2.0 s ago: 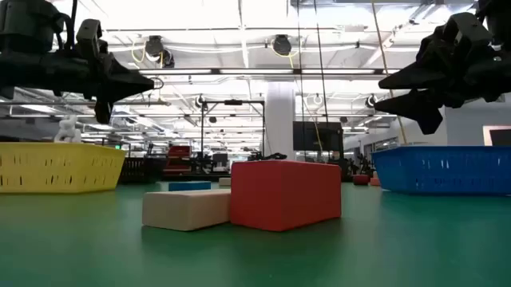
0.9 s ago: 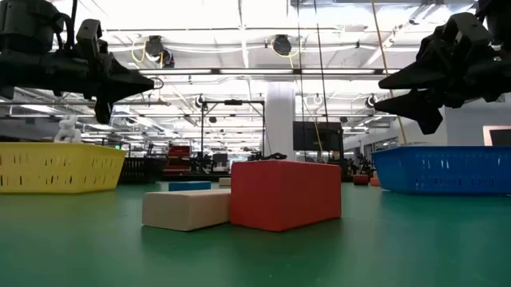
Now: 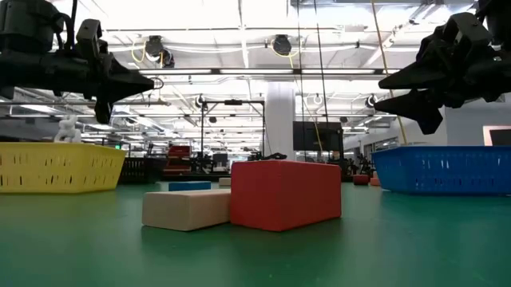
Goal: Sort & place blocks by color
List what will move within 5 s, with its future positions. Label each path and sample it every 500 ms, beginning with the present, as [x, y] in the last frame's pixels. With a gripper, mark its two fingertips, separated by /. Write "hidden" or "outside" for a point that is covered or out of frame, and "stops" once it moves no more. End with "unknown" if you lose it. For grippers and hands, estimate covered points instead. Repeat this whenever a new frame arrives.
robot's left gripper: [154, 84]/[154, 82] [154, 84]/[154, 83] [154, 84]/[154, 82] [154, 84]/[154, 83] [154, 85]/[154, 83] [154, 85]/[154, 83] [154, 85]/[154, 83] [159, 50]/[159, 48] [157, 18]/[157, 15] [175, 25]/[175, 22] outside

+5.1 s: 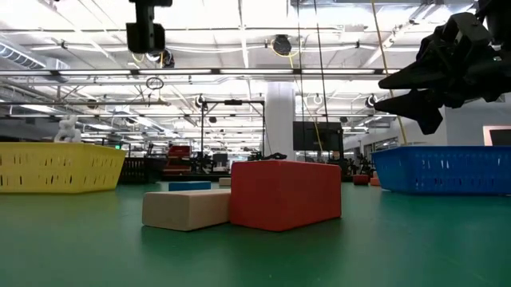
robot's left gripper: outside outside [74, 26]/[78, 21] outside outside outside outside outside outside outside [19, 109]/[44, 81]

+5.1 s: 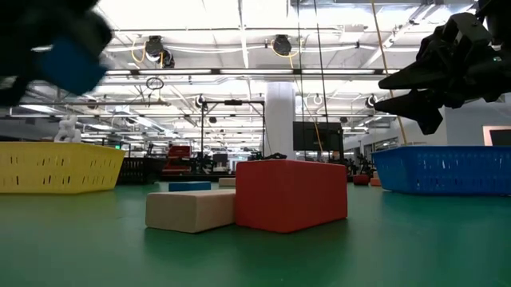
small blue block: [71, 66] [171, 61] [172, 86] hidden hidden hidden hidden hidden hidden hidden hidden
robot's left gripper: [77, 90]/[98, 59] [197, 62]/[205, 44] [172, 93]/[181, 87] [119, 131]/[130, 132] [125, 153]/[137, 153] [133, 157]/[146, 156] [135, 155]/[154, 153] [168, 129]/[182, 123] [205, 99]/[212, 90] [229, 95]/[233, 81] [249, 111]/[250, 97]

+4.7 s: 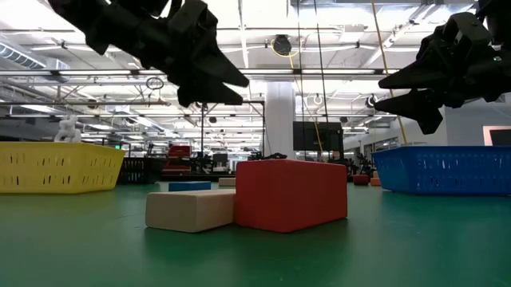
orange block: hidden hidden hidden hidden hidden hidden [262, 144] [253, 59] [196, 66] [139, 72] [74, 113]
robot's left gripper: [242, 99]/[246, 82] [252, 120]/[251, 108] [246, 142]/[243, 144] [250, 165]/[249, 169] [248, 178]/[247, 184] [251, 176]/[251, 179] [262, 146]/[263, 143] [253, 43]/[255, 32] [208, 28]/[210, 14] [133, 77]/[139, 63] [58, 121]/[68, 115]

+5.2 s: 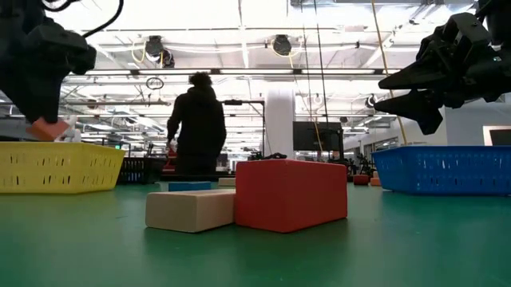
orange block: [48, 129] [39, 157] [32, 180] stops
robot's left gripper: [41, 128]/[51, 124] [32, 142]/[48, 138] [62, 130]/[77, 120] outside outside outside outside [211, 3]/outside [210, 10]/outside [210, 11]/outside [210, 17]/[213, 6]
robot's right gripper: [378, 99]/[374, 117] [378, 99]/[374, 117] [378, 99]/[374, 117] [378, 99]/[374, 117] [370, 89]/[368, 101] [375, 37]/[374, 60] [365, 15]/[366, 37] [339, 51]/[350, 61] [340, 120]/[355, 132] [344, 159]/[362, 168] [348, 162]/[370, 172]

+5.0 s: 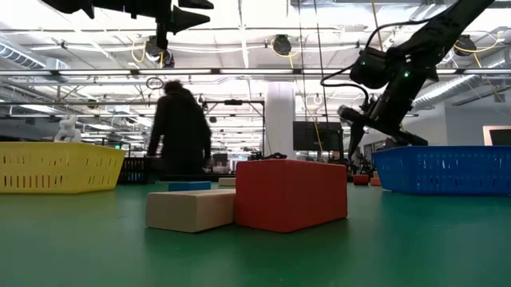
small red block: [361, 179] [359, 178] [347, 179] [346, 178] [344, 179] [343, 178] [343, 165] [330, 108] [367, 79] [429, 110] [454, 136]
robot's left gripper: [210, 17]/[213, 6] [210, 20]/[214, 8] [210, 21]/[214, 10] [210, 23]/[213, 12] [210, 23]/[213, 12] [210, 24]/[213, 13] [210, 24]/[213, 13] [210, 27]/[213, 16] [209, 35]/[213, 24] stops
robot's right gripper: [348, 162]/[370, 172] [340, 168]/[364, 180] [344, 177]/[369, 187] [334, 171]/[352, 173] [336, 182]/[354, 183] [336, 194]/[349, 193] [330, 179]/[337, 182] [306, 108]/[310, 118] [336, 71]/[340, 88] [413, 131]/[424, 141] [422, 165]/[436, 170]

